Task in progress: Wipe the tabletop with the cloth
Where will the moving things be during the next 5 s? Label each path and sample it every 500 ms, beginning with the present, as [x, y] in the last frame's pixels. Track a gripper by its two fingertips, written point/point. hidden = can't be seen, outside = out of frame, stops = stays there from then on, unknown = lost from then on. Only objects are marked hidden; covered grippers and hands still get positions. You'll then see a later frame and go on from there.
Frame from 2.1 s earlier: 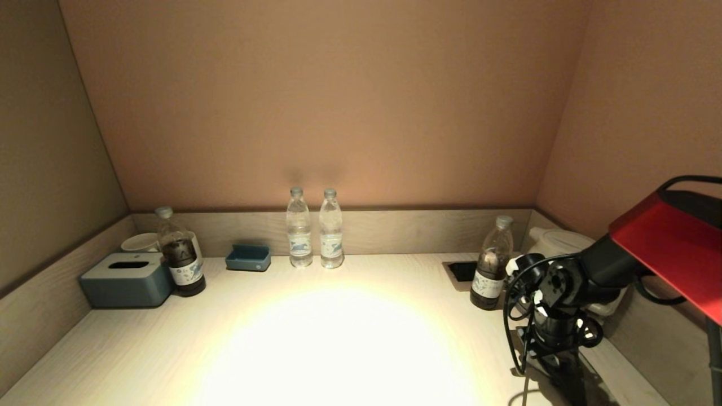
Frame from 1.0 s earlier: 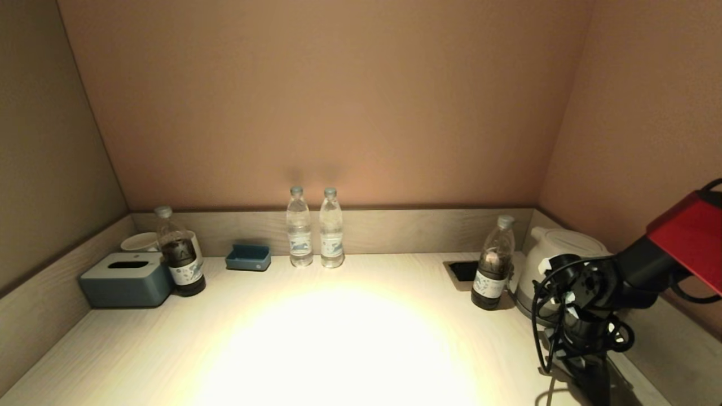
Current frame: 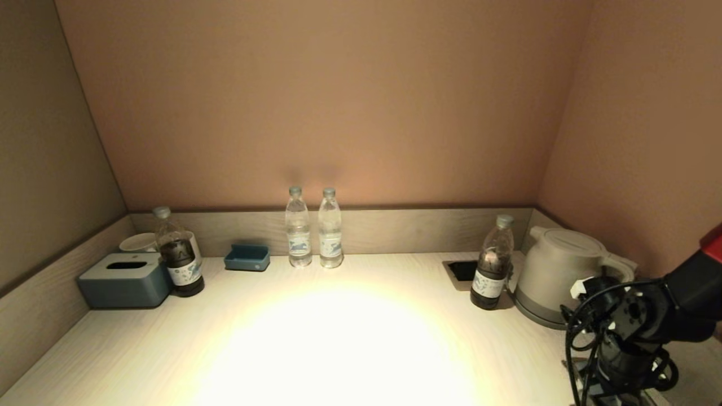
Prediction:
blue and black cloth: [615, 396] [553, 384] [517, 341] [512, 296] [553, 289] [557, 319] [575, 339] [592, 359] [594, 365] stops
robot's right gripper: [593, 389]/[596, 389] [542, 374]/[544, 373] [485, 318]/[487, 316] [504, 275]/[507, 274] [555, 266]/[558, 266] [547, 299]/[550, 299] [574, 325]/[577, 325] [590, 337]/[593, 338] [578, 333]/[612, 335] [567, 303]/[620, 301] [576, 273]/[628, 265]

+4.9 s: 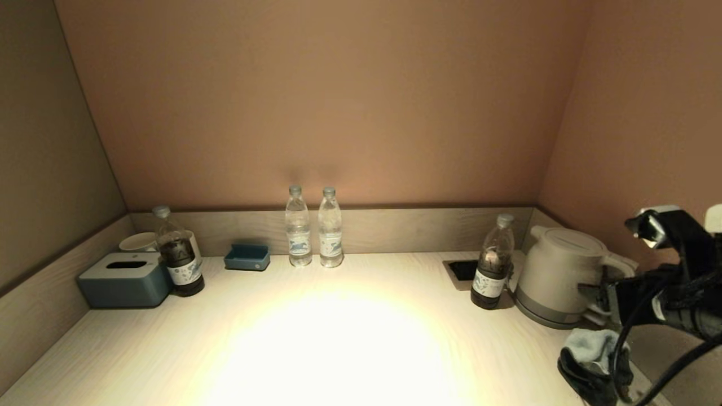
robot's right gripper: [571, 278]/[629, 269] [627, 244]/[630, 244] [688, 223]/[689, 223] outside outside outside outside outside outside outside outside

